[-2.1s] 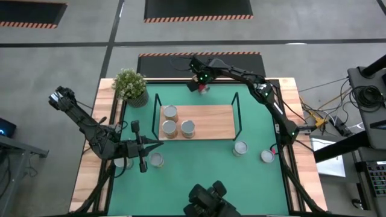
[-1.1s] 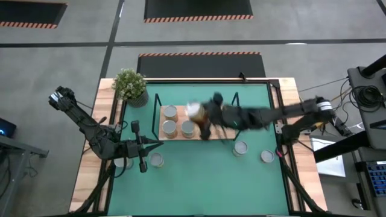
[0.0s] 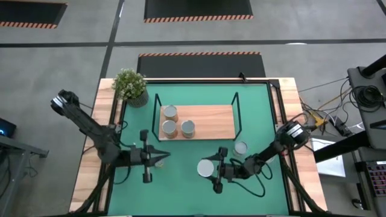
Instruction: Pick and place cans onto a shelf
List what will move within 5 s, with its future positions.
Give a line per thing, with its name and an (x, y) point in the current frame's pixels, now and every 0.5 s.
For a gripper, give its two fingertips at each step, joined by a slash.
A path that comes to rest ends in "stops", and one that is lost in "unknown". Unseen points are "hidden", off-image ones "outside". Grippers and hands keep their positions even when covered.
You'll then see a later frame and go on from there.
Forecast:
red-labelled can: (206, 168) (205, 165) (205, 164) (205, 163) (205, 163) (206, 164) (204, 159) (197, 131) (192, 103) (191, 104) (196, 107)
robot's left gripper: (170, 154)/(170, 154) (180, 155)/(182, 167) (198, 158)/(202, 178) (205, 154)/(208, 173) (206, 153)/(209, 170) (209, 155)/(211, 169) (206, 151)/(209, 167) (200, 121)/(204, 136) (193, 93)/(199, 105) (190, 95)/(198, 105) (200, 99)/(207, 109)
robot's right gripper: (199, 173)/(201, 159) (199, 169)/(202, 156) (199, 167)/(203, 154) (199, 167)/(202, 155) (199, 167)/(202, 155) (199, 168)/(202, 154) (201, 169)/(206, 152) (216, 156)/(219, 140) stops

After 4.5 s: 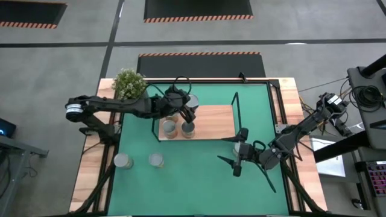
red-labelled can: (191, 104) (196, 107) (201, 110) (201, 112) (201, 115) (201, 115) (201, 115) (201, 115) (200, 114) (194, 112) (192, 112)
robot's left gripper: (190, 95)/(198, 105) (200, 99)/(207, 109) (200, 103)/(207, 112) (200, 104)/(207, 114) (200, 104)/(207, 115) (194, 108)/(200, 122) (180, 123)/(181, 129) (167, 118)/(167, 119) stops
robot's right gripper: (217, 155)/(221, 140) (217, 155)/(221, 140) (217, 155)/(221, 140) (217, 155)/(221, 140) (217, 155)/(221, 140) (216, 149)/(220, 135) (209, 123)/(209, 123) (208, 113)/(209, 113) (209, 113)/(209, 113) (201, 106)/(201, 106) (196, 104)/(196, 104)

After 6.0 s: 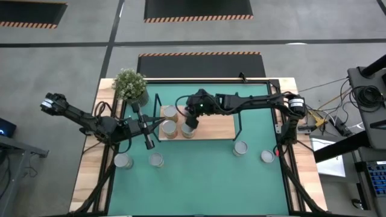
robot's right gripper: (185, 108)/(185, 108) (185, 111)/(185, 111) (184, 114)/(184, 114) (183, 113)/(183, 113) (179, 112)/(179, 112) (170, 111)/(170, 111) (168, 110)/(168, 110) (169, 113)/(169, 113) (168, 114)/(168, 114) (171, 120)/(171, 120) (195, 145)/(195, 145)

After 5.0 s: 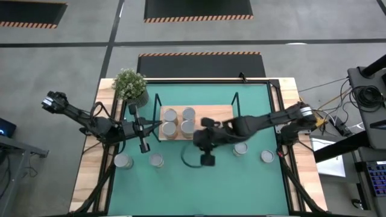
pale green-labelled can: (240, 148) hidden (240, 148) (240, 148) (239, 150) (238, 153) (235, 153) (223, 144) (212, 135) (210, 132) (209, 130)
robot's right gripper: (195, 145)/(195, 145) (226, 154)/(226, 154) (240, 149)/(240, 149) (239, 149)/(242, 141) (237, 153)/(244, 141) (238, 154)/(244, 144) (232, 164)/(236, 154) (215, 162)/(219, 150) (209, 141)/(212, 130) (208, 136)/(212, 126) (208, 135)/(212, 123)

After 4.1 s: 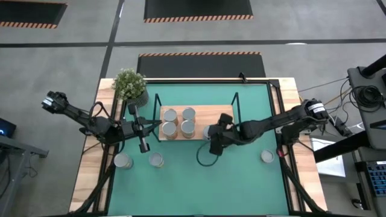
robot's left gripper: (162, 121)/(162, 121) (162, 121)/(162, 121) (162, 121)/(162, 121) (162, 121)/(162, 121) (162, 121)/(162, 121) (172, 138)/(172, 138) (178, 153)/(178, 153) (157, 169)/(157, 169) (158, 163)/(159, 168) (158, 163)/(160, 172) (156, 156)/(158, 166)
robot's right gripper: (208, 138)/(212, 127) (208, 136)/(212, 125) (207, 135)/(212, 123) (205, 135)/(209, 122) (210, 144)/(214, 129) (222, 160)/(224, 145) (230, 155)/(232, 138) (234, 160)/(233, 143) stops

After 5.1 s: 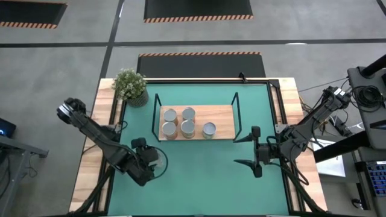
pale green-labelled can: (157, 160) (157, 160) (156, 161) (158, 163) (170, 158) (182, 142) (193, 116) (204, 108) (208, 104) (210, 108) (210, 111)
robot's left gripper: (154, 155)/(156, 164) (154, 153)/(158, 165) (154, 154)/(158, 166) (157, 155)/(160, 167) (165, 161)/(166, 173) (183, 132)/(184, 146) (193, 108)/(194, 121) (203, 100)/(203, 112) (208, 95)/(208, 107) (212, 100)/(211, 112) (210, 103)/(210, 114)
robot's right gripper: (234, 160)/(233, 143) (234, 160)/(233, 143) (234, 160)/(233, 143) (234, 160)/(233, 143) (234, 160)/(233, 143) (238, 156)/(237, 140) (240, 154)/(239, 138) stops

